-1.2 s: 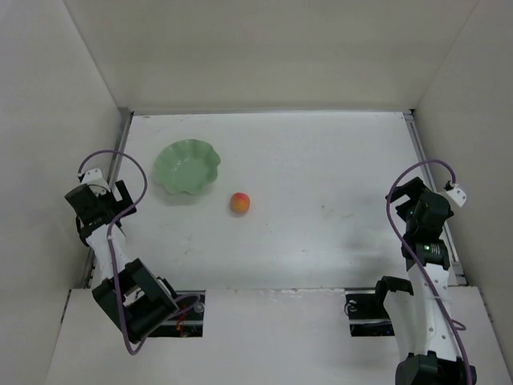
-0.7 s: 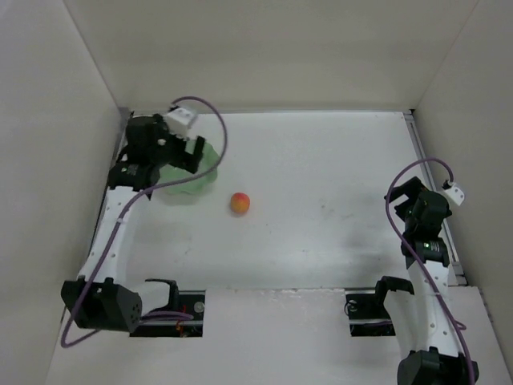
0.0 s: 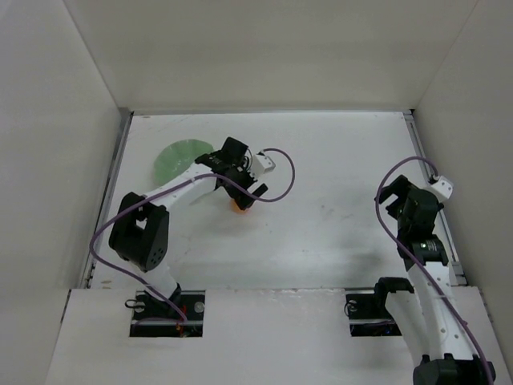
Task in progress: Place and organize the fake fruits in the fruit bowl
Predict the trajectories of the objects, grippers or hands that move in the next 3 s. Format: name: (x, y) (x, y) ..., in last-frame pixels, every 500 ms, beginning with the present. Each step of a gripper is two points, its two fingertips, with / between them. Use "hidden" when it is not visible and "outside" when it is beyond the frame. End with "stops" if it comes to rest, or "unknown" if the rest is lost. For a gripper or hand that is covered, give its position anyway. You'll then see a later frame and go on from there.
red-orange fake peach: (240, 203) hidden (187, 156) (185, 160) (184, 165) stops
left gripper: (265, 187)/(243, 168) (261, 186)/(245, 172) (223, 160)/(207, 154) (195, 141)/(173, 140) (170, 149)/(144, 151) (136, 171)/(109, 176) (131, 176)/(104, 183)

